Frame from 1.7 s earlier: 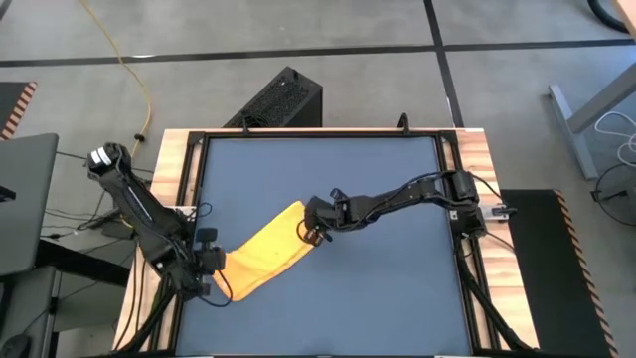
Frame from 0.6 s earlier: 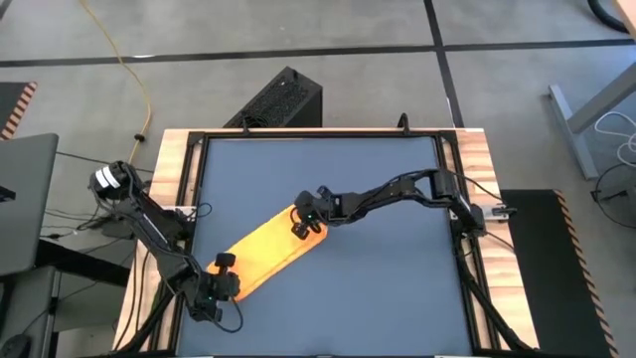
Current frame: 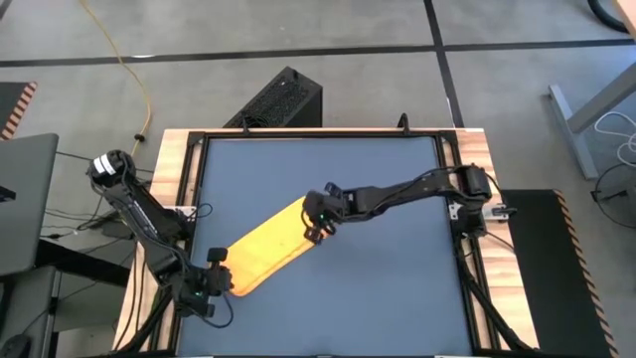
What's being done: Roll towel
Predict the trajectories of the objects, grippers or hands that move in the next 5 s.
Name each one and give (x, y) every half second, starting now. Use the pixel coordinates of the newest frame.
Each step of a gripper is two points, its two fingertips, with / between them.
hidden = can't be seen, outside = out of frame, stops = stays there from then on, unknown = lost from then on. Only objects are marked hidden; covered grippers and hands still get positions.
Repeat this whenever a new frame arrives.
robot's right gripper: (307, 217)/(308, 214) (308, 238)/(309, 235) (316, 243)/(315, 233) (317, 240)/(316, 229) (324, 232)/(322, 222) (324, 224)/(323, 222) (323, 220)/(323, 219) (332, 223)/(332, 222) (334, 227)/(333, 224) (338, 231)/(336, 222) (316, 241)/(317, 232)

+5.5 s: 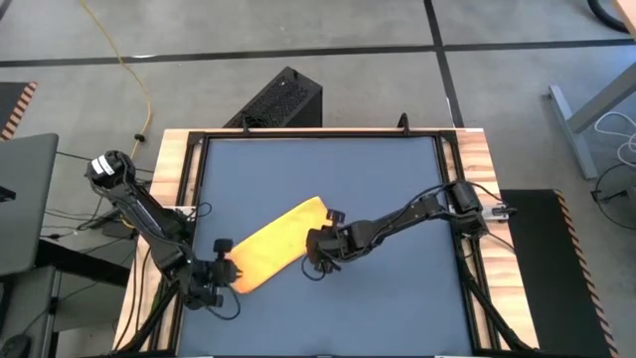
robot's left gripper: (244, 273)/(244, 275) (238, 268)/(238, 270) (250, 295)/(249, 297) (250, 290)/(250, 292) (249, 279)/(246, 288) (247, 278)/(241, 291) (248, 277)/(243, 287) (248, 276)/(244, 287) (248, 276)/(244, 286) (247, 277)/(243, 285) (242, 278)/(242, 278)
robot's right gripper: (316, 239)/(318, 234) (327, 231)/(327, 230) (318, 201)/(318, 200) (305, 211)/(305, 210) (289, 278)/(290, 275) (284, 295)/(285, 283) (283, 297)/(284, 286) (280, 291)/(281, 280) (279, 292)/(280, 282) stops

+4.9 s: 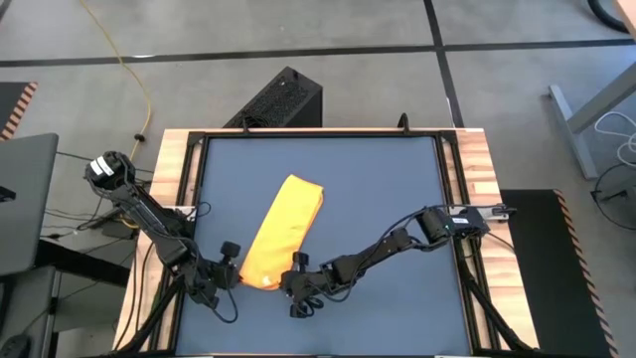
folded yellow towel: (282, 233) (280, 234) (277, 243) (279, 248) (281, 251) (282, 255) (284, 260) stops
robot's left gripper: (243, 280)/(243, 281) (241, 283)/(241, 283) (242, 292)/(240, 295) (249, 295)/(245, 304) (243, 303)/(238, 312) (238, 307)/(233, 316) (236, 308)/(231, 317) (238, 306)/(230, 319) (255, 315)/(247, 328) (255, 310)/(247, 322) (262, 311)/(255, 323)
robot's right gripper: (280, 287)/(280, 286) (282, 289)/(282, 288) (285, 301)/(285, 300) (291, 306)/(291, 305) (295, 309)/(295, 307) (301, 315)/(301, 313) (303, 321)/(302, 318) (303, 331)/(301, 319) (304, 332)/(302, 319) (300, 326)/(298, 314) (302, 326)/(299, 314)

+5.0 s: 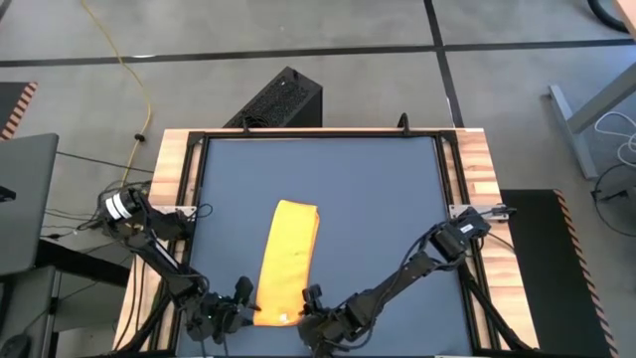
folded yellow towel: (285, 263) (286, 263) (284, 266) (284, 267) (284, 268) (284, 271) (285, 272) (285, 273) stops
robot's left gripper: (262, 311)/(255, 323) (263, 314)/(257, 325) (259, 324)/(259, 324) (257, 322)/(256, 324) (256, 312)/(252, 319) (259, 336)/(253, 344) (263, 325)/(256, 337) (266, 325)/(260, 338) (269, 327)/(263, 340) (265, 335)/(265, 336) (267, 332)/(267, 332)
robot's right gripper: (302, 326)/(299, 314) (300, 323)/(298, 314) (302, 317)/(302, 316) (305, 320)/(305, 320) (306, 325)/(306, 324) (304, 329)/(305, 329) (305, 331)/(305, 330) (305, 331)/(305, 330) (305, 331)/(305, 330) (305, 331)/(305, 330) (308, 337)/(309, 337)

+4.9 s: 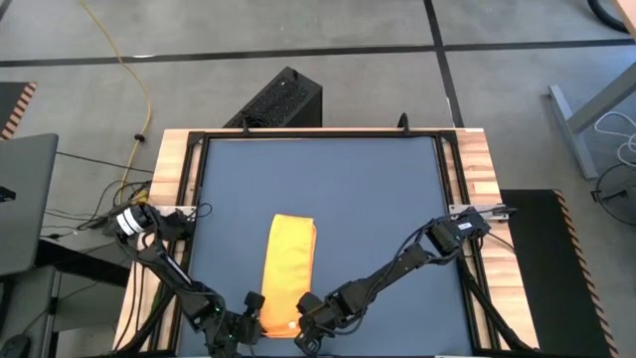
robot's left gripper: (267, 333)/(267, 333) (259, 330)/(256, 336) (250, 349)/(245, 356) (263, 345)/(258, 349) (266, 333)/(264, 335) (262, 338)/(262, 338) (263, 338)/(263, 338) (259, 321)/(259, 321) stops
robot's right gripper: (308, 336)/(308, 336) (307, 336)/(308, 336) (306, 335)/(307, 334) (304, 335)/(304, 335) (304, 336)/(304, 335) (306, 339)/(306, 338) (307, 338)/(309, 333) (299, 335)/(298, 324) (295, 337)/(293, 325) (294, 321)/(293, 308) (291, 320)/(290, 307)

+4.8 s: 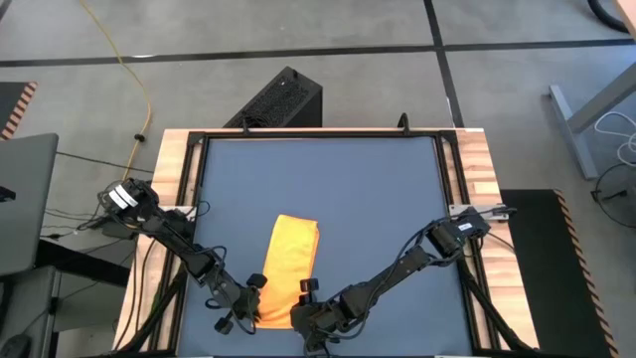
robot's right gripper: (293, 319)/(292, 306) (291, 321)/(290, 308) (291, 316)/(290, 304) (291, 310)/(291, 309) (296, 338)/(296, 337) (289, 329)/(289, 320) (291, 317)/(292, 302) (294, 321)/(294, 320) (301, 334)/(301, 334) (305, 320)/(305, 319) (303, 315)/(304, 315)

